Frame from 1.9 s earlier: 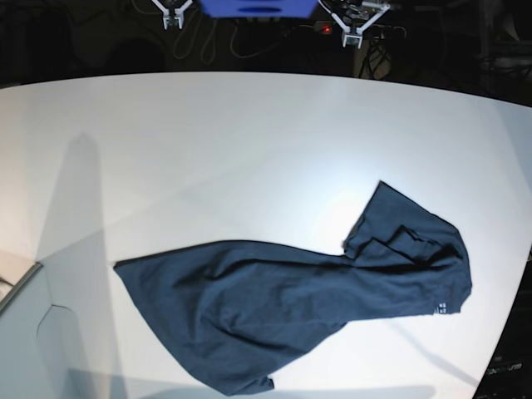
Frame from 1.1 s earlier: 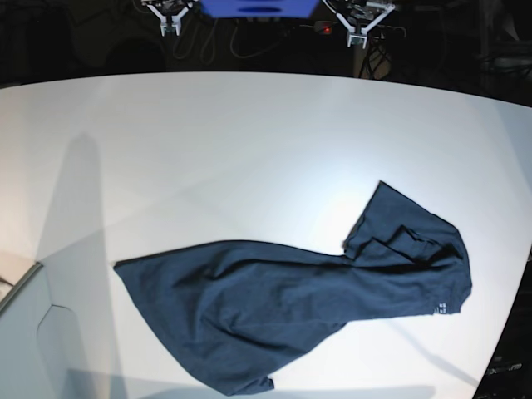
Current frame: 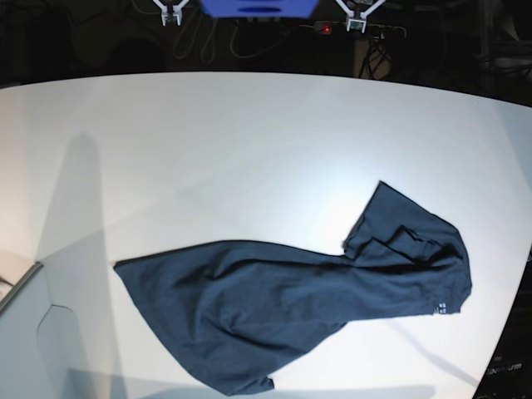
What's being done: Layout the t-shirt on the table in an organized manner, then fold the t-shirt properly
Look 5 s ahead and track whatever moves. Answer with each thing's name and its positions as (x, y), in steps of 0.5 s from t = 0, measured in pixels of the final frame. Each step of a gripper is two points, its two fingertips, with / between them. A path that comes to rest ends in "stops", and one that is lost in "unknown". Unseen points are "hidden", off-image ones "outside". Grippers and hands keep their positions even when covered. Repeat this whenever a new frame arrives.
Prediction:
dark blue t-shirt: (298, 293) (298, 293) (298, 293) (298, 293) (298, 293) (298, 293) (315, 257) (326, 236) stops
robot's left gripper: outside (375, 12)/(375, 12) (387, 94)/(369, 89) (389, 178)/(364, 178) (410, 188)/(382, 198) (391, 196)/(391, 196) (448, 156)/(447, 157) (482, 136)/(482, 137) stops
robot's right gripper: outside outside (144, 44)/(142, 44) (140, 56)/(138, 56) (143, 45)/(141, 45) (143, 50)/(141, 50) (142, 71)/(141, 71) (178, 156)/(176, 156) (207, 213)/(187, 215) (204, 214)/(176, 217) (192, 217)/(179, 218)

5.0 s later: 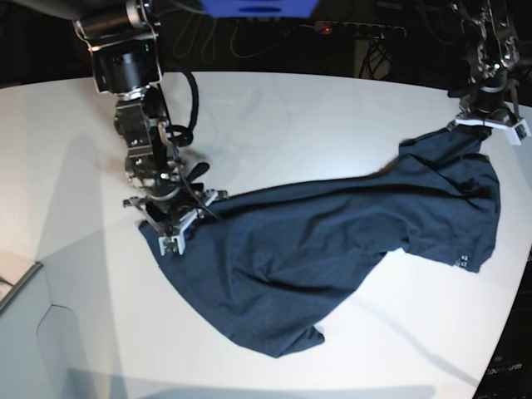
dark blue t-shirt: (328, 237) (331, 212) (347, 212) (349, 223) (341, 254) (358, 236) (362, 232) (362, 232) (369, 226) (380, 219) (382, 214)
robot's left gripper: (482, 135)/(481, 136) (497, 129)/(496, 130) (503, 137)/(502, 137) (507, 128)/(506, 128) (509, 130)/(508, 130) (508, 126)/(507, 126) (508, 127)/(507, 127) (508, 131)/(507, 132) (518, 131)/(517, 131) outside outside
robot's right gripper: (192, 217)/(179, 218) (174, 204)/(172, 204) (169, 260)/(167, 260) (172, 350)/(169, 350) outside outside (210, 342)/(173, 343) (228, 269)/(195, 273) (234, 272)/(200, 276) (262, 259)/(228, 263) (263, 250)/(232, 254)

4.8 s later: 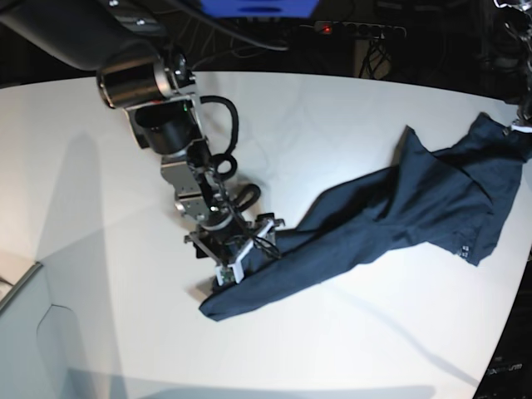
dark blue t-shirt: (387, 214) (375, 212) (363, 210) (351, 213) (346, 218) (350, 218) (347, 216) (343, 214) (320, 226) (321, 239) (341, 234)
robot's left gripper: outside outside (523, 133)/(523, 133) (508, 146)/(507, 146) (508, 144)/(508, 144) (509, 155)/(508, 155) (511, 167)/(510, 167) (529, 185)/(529, 185) (527, 183)/(526, 183) (524, 175)/(524, 175) (524, 174)/(524, 174)
robot's right gripper: (267, 251)/(233, 256) (251, 246)/(248, 246) (213, 288)/(210, 288) (198, 311)/(195, 311) (195, 296)/(191, 297) (181, 271)/(153, 276) (190, 215)/(164, 219) (112, 242)/(111, 242) (103, 317)/(101, 317) (125, 376)/(122, 375) (180, 346)/(145, 348)

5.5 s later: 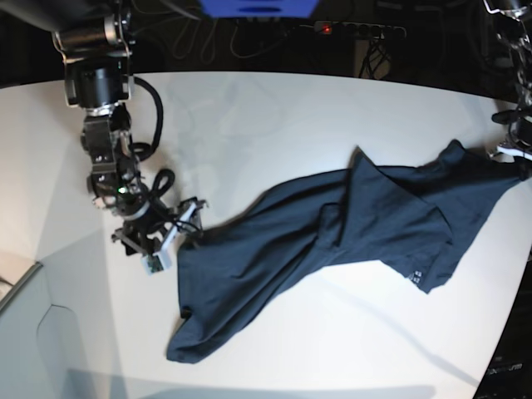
dark blue t-shirt: (341, 234) (341, 234) (341, 234) (336, 234) (328, 232) (324, 231) (322, 230) (322, 230) (322, 230) (322, 229) (317, 223)
robot's right gripper: (201, 245)/(169, 255) (205, 243)/(174, 251) (199, 254)/(195, 255) (186, 253)/(184, 254) (159, 253)/(157, 254) (177, 260)/(175, 261) (185, 269)/(181, 271) (190, 249)/(168, 258) (198, 219)/(176, 227) (190, 216)/(183, 218) (185, 214)/(182, 214)

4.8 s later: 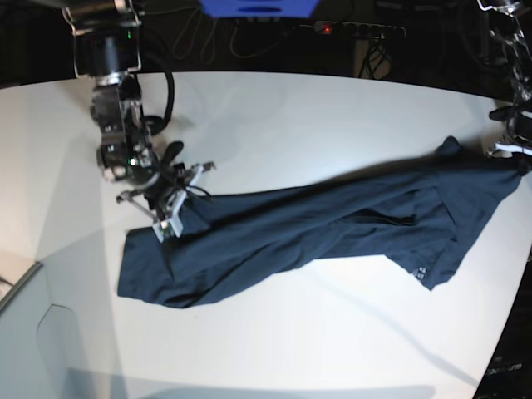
dark blue t-shirt: (321, 228) (312, 216) (296, 206) (287, 247) (259, 357) (258, 321) (257, 284) (258, 256) (261, 241) (265, 226) (266, 221)
robot's left gripper: (524, 169)/(523, 170) (518, 161)/(518, 161) (515, 160)/(515, 160) (485, 293)/(484, 293) outside outside (447, 304)/(447, 304) (489, 188)/(489, 188) (488, 180)/(488, 180) (521, 181)/(501, 193) (405, 187)/(381, 196)
robot's right gripper: (187, 204)/(185, 205) (150, 197)/(147, 198) (152, 144)/(150, 145) (135, 330)/(133, 331) outside outside (74, 286)/(72, 286) (63, 206)/(60, 206) (91, 157)/(89, 157) (121, 131)/(99, 135) (100, 185)/(77, 188)

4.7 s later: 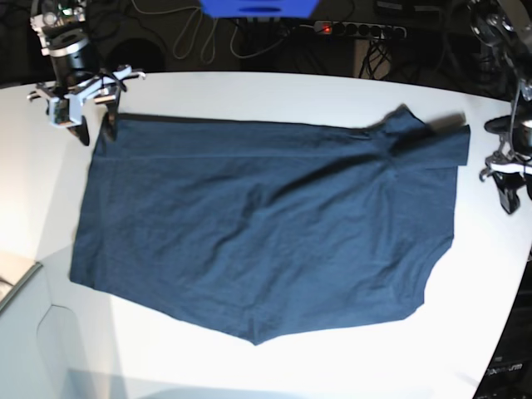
dark blue t-shirt: (266, 221) (266, 221) (275, 218) (306, 208) (306, 208) (326, 214) (368, 223) (386, 223) stops
robot's left gripper: (526, 196)/(505, 208) (331, 165)/(312, 169) (384, 172)/(384, 172) (456, 264)/(456, 265) (381, 237)/(380, 237) (310, 175)/(310, 175) (428, 200)/(428, 200) (449, 226)/(449, 226) (421, 156)/(421, 156) (419, 163)/(419, 163) (420, 163)/(420, 163)
robot's right gripper: (113, 140)/(91, 143) (100, 202)/(77, 204) (101, 198)/(79, 200) (159, 188)/(137, 192) (136, 213)/(113, 217) (126, 219)/(104, 221) (202, 207)/(180, 215) (319, 211)/(308, 221) (323, 252)/(306, 267) (295, 267)/(270, 283) (318, 256)/(292, 272)

